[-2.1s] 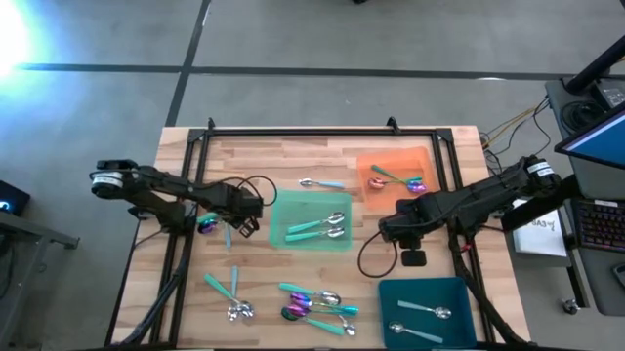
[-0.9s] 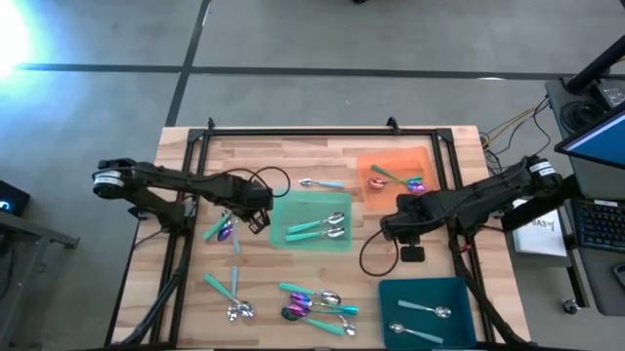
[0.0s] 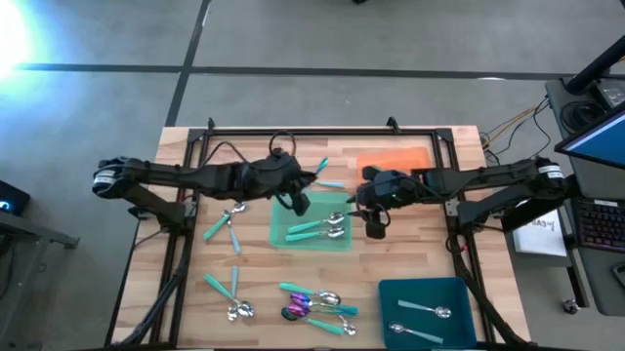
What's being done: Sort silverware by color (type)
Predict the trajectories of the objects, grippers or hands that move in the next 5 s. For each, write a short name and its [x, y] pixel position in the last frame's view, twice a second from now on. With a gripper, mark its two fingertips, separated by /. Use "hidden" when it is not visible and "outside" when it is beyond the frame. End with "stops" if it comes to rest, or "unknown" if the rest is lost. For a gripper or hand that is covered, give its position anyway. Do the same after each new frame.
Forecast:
iridescent spoon: [312, 179] [326, 187] [333, 194] [354, 189] [379, 181] [393, 177] [393, 178] stops
robot's left gripper: [317, 176]/[317, 176] [329, 181]/[329, 182] [336, 189]/[336, 189] [336, 189]/[336, 189] [332, 179]/[334, 186] [327, 185]/[329, 192] [312, 193]/[315, 199] [307, 193]/[310, 199] [304, 189]/[307, 195] [304, 188]/[307, 194] [294, 192]/[298, 197]
robot's right gripper: [348, 213]/[348, 203] [333, 204]/[332, 192] [327, 199]/[327, 188] [327, 195]/[327, 194] [340, 174]/[340, 174] [385, 160]/[386, 160] [394, 167]/[394, 167] [394, 169]/[394, 168] [393, 169]/[394, 168] [393, 172]/[394, 172] [392, 176]/[394, 171]

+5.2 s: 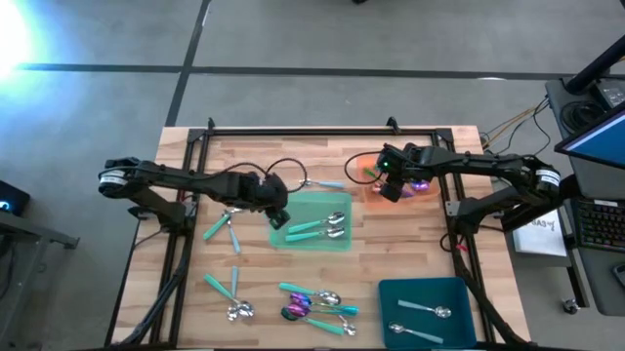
green-handled spoon: [225, 220] [225, 220] [225, 220] [227, 219] [238, 214] [259, 205] [295, 192] [327, 184] [330, 182] [332, 181] [332, 187]
robot's left gripper: [275, 199]/[279, 204] [232, 216]/[236, 221] [210, 227]/[214, 232] [213, 228]/[218, 232] [217, 229]/[219, 230] [261, 214]/[262, 216] [307, 198]/[309, 200] [323, 190]/[325, 193] [328, 186]/[330, 188] [332, 185]/[333, 188] [327, 182]/[331, 190]
robot's right gripper: [391, 177]/[395, 170] [389, 173]/[392, 168] [389, 173]/[392, 168] [389, 173]/[392, 168] [388, 173]/[391, 169] [380, 183]/[382, 178] [342, 184]/[342, 179] [332, 189]/[332, 179] [329, 187]/[329, 179] [328, 183]/[328, 179] [329, 180]/[329, 178]

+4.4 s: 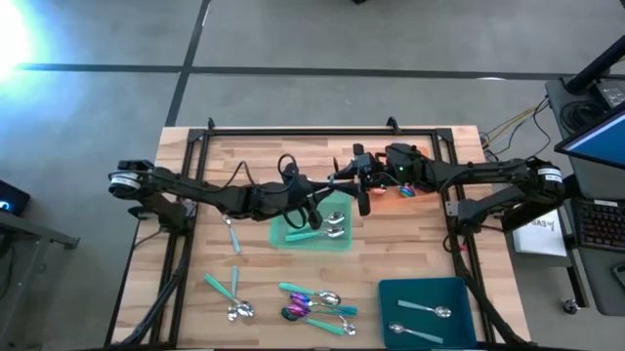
green-handled spoon: [332, 180] [332, 186] [331, 191] [329, 198] [323, 207] [317, 216] [312, 219] stops
small blue-handled spoon: [232, 233] [232, 233] [232, 233] [232, 233] [232, 233] [232, 233] [232, 233] [232, 233] [232, 233] [232, 233] [246, 230]
robot's left gripper: [331, 185]/[333, 188] [330, 184]/[333, 189] [307, 183]/[314, 194] [287, 181]/[293, 190] [283, 187]/[288, 196] [253, 220]/[259, 227] [234, 234]/[243, 239] [230, 238]/[239, 242] [236, 240]/[244, 243] [230, 238]/[238, 240] [235, 241]/[237, 242]
robot's right gripper: [328, 185]/[328, 178] [328, 181]/[328, 179] [332, 185]/[332, 183] [329, 207]/[329, 205] [328, 217]/[329, 215] [331, 221]/[332, 214] [339, 218]/[339, 211] [348, 218]/[348, 210] stops

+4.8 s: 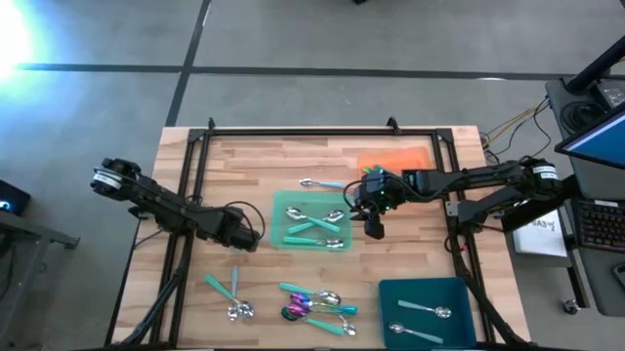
small blue-handled spoon: [232, 233] [266, 226] [299, 218] [332, 211] [339, 221] [340, 223] [340, 224] [339, 219] [340, 219] [350, 223] [381, 259]
robot's left gripper: [231, 240]/[238, 242] [240, 235]/[241, 236] [288, 211]/[290, 212] [329, 217]/[329, 218] [335, 229]/[336, 230] [335, 233]/[336, 234] [337, 231]/[337, 233] [337, 226]/[338, 228] [339, 225]/[340, 227] [335, 223]/[339, 232] [317, 237]/[321, 246]
robot's right gripper: [351, 219]/[350, 212] [353, 219]/[353, 214] [343, 216]/[343, 212] [336, 230]/[334, 221] [336, 231]/[333, 223] [337, 229]/[334, 220] [339, 230]/[335, 222] [337, 231]/[334, 222] [335, 227]/[334, 225] [343, 223]/[342, 221] [383, 265]/[383, 264]

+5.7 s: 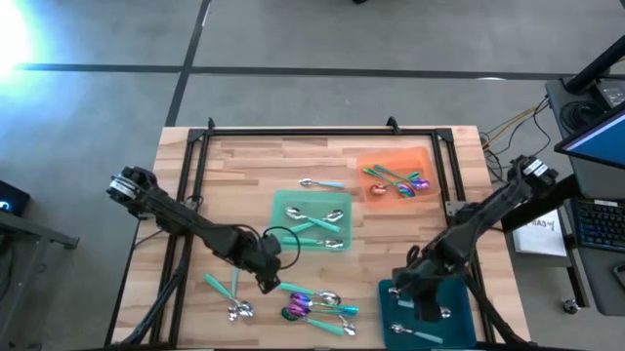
small blue-handled spoon: [412, 297] [415, 305] stops
robot's left gripper: [267, 264]/[272, 272] [252, 268]/[258, 275] [237, 277]/[244, 283] [275, 291]/[279, 300] [292, 284]/[294, 294] [299, 292]/[299, 303] [309, 297]/[307, 308] [316, 300]/[314, 308] [317, 300]/[316, 304] stops
robot's right gripper: [418, 310]/[418, 308] [428, 317]/[428, 311] [432, 318]/[430, 309] [427, 314]/[425, 306] [423, 311]/[420, 303] [421, 310]/[419, 302] [410, 302]/[410, 294] [405, 298]/[405, 290] stops

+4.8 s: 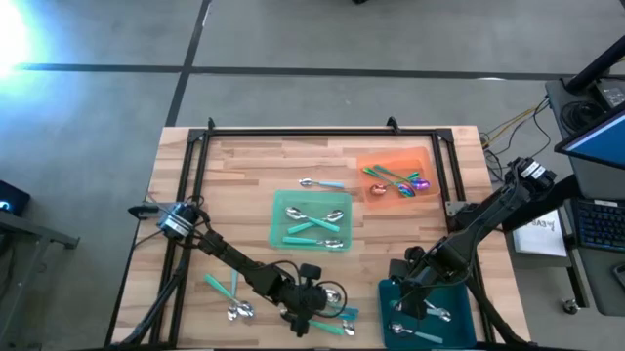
iridescent spoon: [323, 305] [320, 295] [323, 268] [328, 251] [330, 248] [330, 247] [331, 247] [332, 247] [356, 221] [381, 195] [395, 179]
robot's left gripper: [322, 302]/[321, 304] [315, 295]/[314, 295] [322, 274]/[322, 274] [321, 247]/[321, 247] [327, 251]/[327, 251] [328, 249]/[328, 249] [330, 247]/[330, 247] [331, 244]/[334, 248] [334, 245]/[340, 255] [327, 240]/[332, 251] [315, 233]/[321, 243]
robot's right gripper: [402, 297]/[402, 290] [402, 298]/[403, 290] [379, 280]/[380, 272] [346, 270]/[347, 261] [333, 256]/[333, 247] [330, 248]/[330, 239] [328, 241]/[328, 238] [326, 239]/[326, 239] [340, 202]/[340, 202] [384, 165]/[385, 165] [398, 160]/[398, 160]

